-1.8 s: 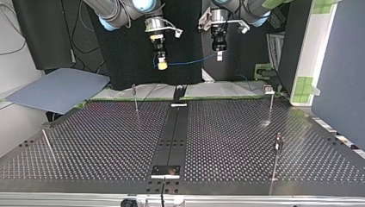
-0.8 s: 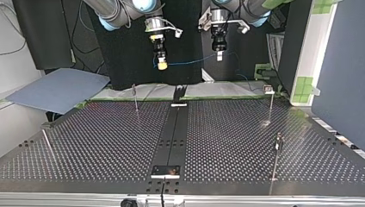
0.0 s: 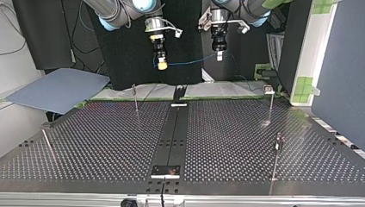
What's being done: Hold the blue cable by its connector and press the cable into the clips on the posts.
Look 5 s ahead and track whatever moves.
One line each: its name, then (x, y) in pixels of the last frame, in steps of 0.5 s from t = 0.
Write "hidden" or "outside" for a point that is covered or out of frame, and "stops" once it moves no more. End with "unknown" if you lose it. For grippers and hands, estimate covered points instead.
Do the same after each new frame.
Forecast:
blue cable: (213, 55) (213, 55) (213, 55) (213, 55) (213, 55) (213, 54) (213, 53) (213, 53) (216, 53) (222, 50) (218, 50)
robot's left gripper: (220, 60) (220, 60) (220, 60) (220, 60) (220, 60) (220, 60) (219, 56) (219, 56) (219, 56) (219, 56) (226, 56)
robot's right gripper: (163, 66) (163, 66) (163, 66) (163, 66) (163, 66) (163, 66) (163, 66) (163, 66) (173, 64) (183, 49) (168, 50)

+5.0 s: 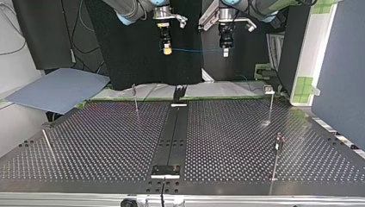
blue cable: (218, 50) (212, 71) (216, 100) (229, 107) (241, 115) (258, 109) (262, 108) (257, 113) (256, 122) (258, 129) (258, 130)
robot's left gripper: (226, 56) (233, 77) (245, 97) (259, 115) (281, 117) (302, 113) (294, 112) (293, 118) (296, 132) (305, 140) (305, 143)
robot's right gripper: (168, 50) (158, 69) (155, 91) (156, 106) (159, 111) (181, 109) (193, 113) (188, 117) (188, 121) stops

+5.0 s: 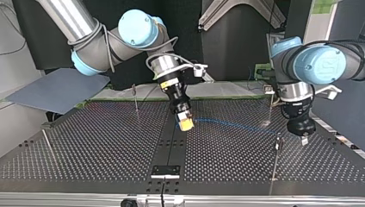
blue cable: (258, 130) (258, 140) (256, 141) (253, 143) (251, 145) (251, 145) (251, 146) (251, 149) stops
robot's left gripper: (305, 143) (310, 157) (309, 160) (308, 162) (306, 163) (302, 159) (295, 150) (290, 136) (289, 123) (287, 125) (288, 127)
robot's right gripper: (188, 123) (182, 126) (173, 133) (172, 143) (168, 147) (169, 146) stops

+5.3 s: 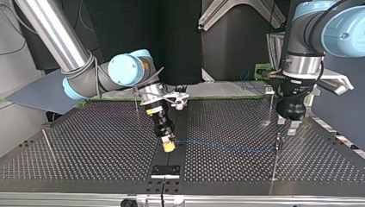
robot's left gripper: (287, 128) (286, 127) (279, 131) (261, 136) (256, 140) (253, 148) (253, 160) stops

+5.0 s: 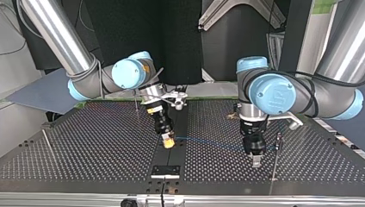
blue cable: (252, 150) (252, 151) (250, 149) (248, 148) (245, 145) (239, 138) (236, 129) (237, 122) (234, 119) (230, 117) (225, 116)
robot's left gripper: (255, 161) (254, 162) (254, 162) (255, 162) (245, 151) (226, 137) (207, 118) (205, 106) (196, 99) (186, 89) (172, 81)
robot's right gripper: (171, 140) (171, 140) (171, 140) (171, 139) (166, 131) (156, 116) (153, 102) (146, 93) (140, 77) (133, 67) (121, 74)

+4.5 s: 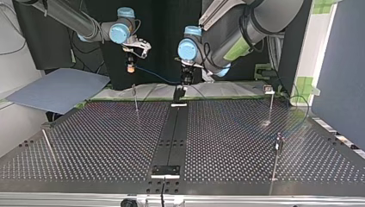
blue cable: (230, 117) (225, 116) (221, 116) (218, 114) (214, 111) (210, 107) (210, 110) (209, 112) (208, 112) (208, 116) (208, 117)
robot's left gripper: (186, 89) (172, 81) (166, 82) (160, 82) (152, 82) (148, 80) (146, 83) (147, 80) (148, 81) (147, 85) (149, 90)
robot's right gripper: (133, 67) (121, 74) (108, 75) (104, 78) (107, 77) (99, 78) (99, 80) (97, 77) (94, 79) (95, 81) (96, 83)

